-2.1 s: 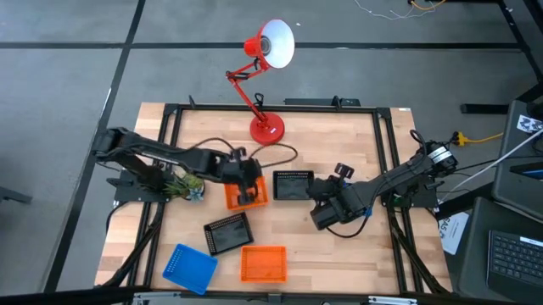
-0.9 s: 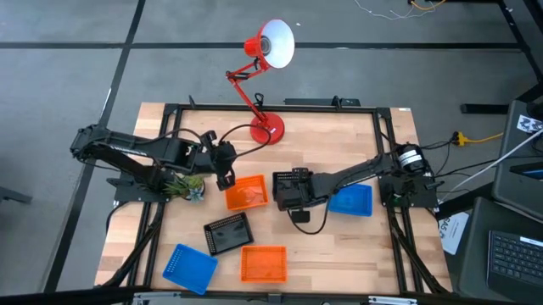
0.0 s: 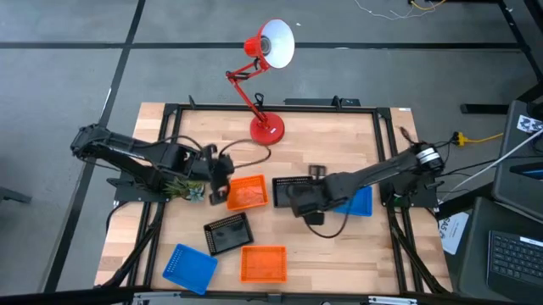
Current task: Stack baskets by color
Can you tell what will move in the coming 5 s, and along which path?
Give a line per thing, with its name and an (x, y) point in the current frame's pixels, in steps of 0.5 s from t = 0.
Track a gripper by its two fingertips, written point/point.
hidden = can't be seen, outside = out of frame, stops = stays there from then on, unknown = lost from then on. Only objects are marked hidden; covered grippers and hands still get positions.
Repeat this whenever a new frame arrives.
blue plastic basket: (190, 269) (190, 269) (190, 269) (190, 269) (190, 269) (192, 270) (192, 272) (186, 279) (238, 257) (299, 238) (317, 251)
robot's left gripper: (230, 174)/(231, 179) (207, 219)/(207, 223) (194, 231)/(195, 235) (180, 240)/(182, 244) (171, 253)/(173, 256) (175, 253)/(177, 256) (180, 255)/(183, 258) (180, 263)/(180, 263) (235, 236)/(235, 236) (300, 223)/(300, 223) (316, 230)/(316, 230)
robot's right gripper: (308, 196)/(308, 190) (332, 212)/(334, 206) (328, 227)/(330, 221) (327, 232)/(329, 226) (326, 234)/(328, 227) (326, 234)/(328, 227) (326, 234)/(328, 227) (326, 234)/(328, 227) (341, 258)/(341, 251) (378, 283)/(379, 275) (379, 279)/(379, 272)

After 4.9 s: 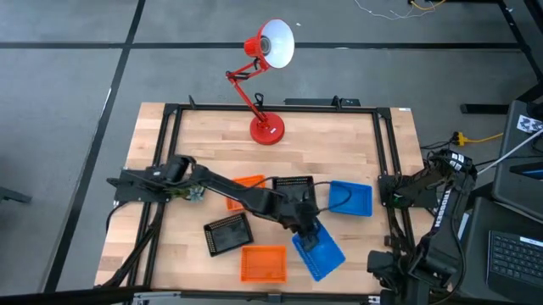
blue plastic basket: (318, 252) (315, 250) (316, 257) (318, 263) stops
robot's left gripper: (316, 230)/(316, 230) (317, 229)/(318, 231) (321, 226)/(322, 230) (291, 237)/(291, 242) (233, 225)/(232, 231) (206, 211)/(206, 216) (212, 191)/(212, 193) (219, 189)/(219, 189) (218, 180)/(218, 180) stops
robot's right gripper: (378, 279)/(379, 272) (380, 280)/(380, 273) (378, 279)/(379, 272) (375, 287)/(375, 279) (342, 275)/(343, 268) (328, 271)/(328, 263) (324, 267)/(324, 260) (318, 260)/(318, 253) (317, 258)/(317, 251) (312, 250)/(313, 243) (311, 249)/(312, 242)

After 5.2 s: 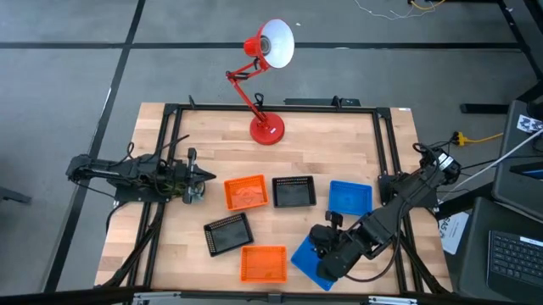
blue plastic basket: (318, 263) (318, 263) (318, 263) (318, 263) (318, 263) (318, 263) (322, 255) (334, 218) (360, 201) (358, 197) (353, 197)
robot's right gripper: (312, 250)/(313, 243) (308, 244)/(310, 237) (299, 224)/(301, 218) (298, 219)/(299, 213) (316, 247)/(319, 241) (319, 248)/(322, 242) (324, 246)/(325, 245) (331, 203)/(331, 202) (361, 183)/(361, 183) (352, 183)/(352, 183) (351, 185)/(351, 181)

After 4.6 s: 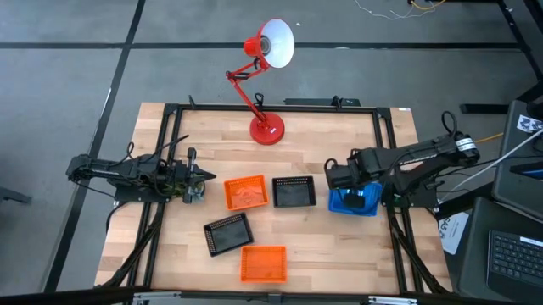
orange plastic basket: (264, 264) (264, 264) (264, 264) (264, 264) (264, 264) (264, 264) (264, 264) (264, 264) (264, 264) (265, 258) (263, 235)
robot's right gripper: (352, 182)/(352, 182) (350, 186)/(351, 182) (350, 188)/(351, 182) (357, 179)/(358, 177) (356, 181)/(356, 179) (308, 209)/(308, 208) (268, 233)/(268, 230) (257, 243)/(255, 232) (268, 253)/(267, 244) (273, 251)/(273, 249) (269, 211)/(269, 210)

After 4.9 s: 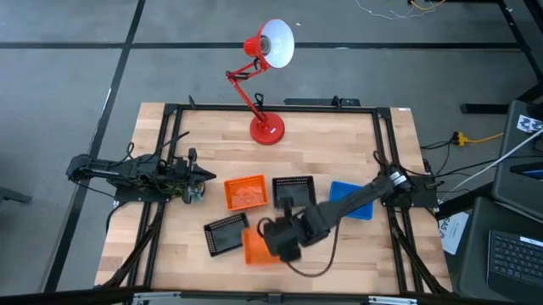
orange plastic basket: (266, 245) (248, 195) stops
black plastic basket: (228, 234) (228, 234) (228, 234) (228, 234) (228, 234) (227, 234) (226, 235) (224, 236) (220, 235) stops
robot's right gripper: (276, 228)/(276, 228) (248, 172)/(248, 172) (254, 175)/(254, 175) (254, 179)/(253, 175) (243, 216)/(241, 210) (236, 243)/(234, 238) (240, 252)/(238, 246) (244, 250)/(242, 245) (235, 247)/(232, 242) (233, 239)/(230, 234) (234, 235)/(230, 230)

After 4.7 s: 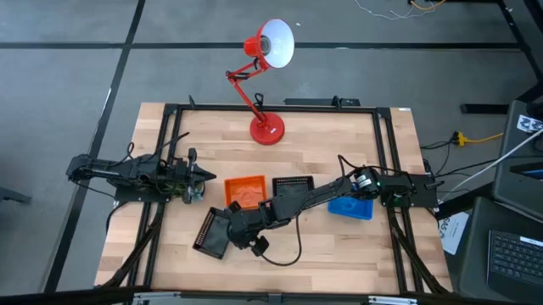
black plastic basket: (216, 234) (221, 236) (227, 238) (233, 241) (265, 210) (297, 179) (299, 171) (295, 180) (296, 184) stops
robot's right gripper: (234, 237)/(230, 232) (234, 235)/(231, 231) (235, 236)/(231, 232) (246, 250)/(245, 250) (285, 213)/(285, 213) (313, 185)/(313, 184) (303, 185)/(303, 185) (299, 194)/(299, 193) (303, 196)/(303, 193) (297, 201)/(298, 196) (293, 197)/(293, 192)

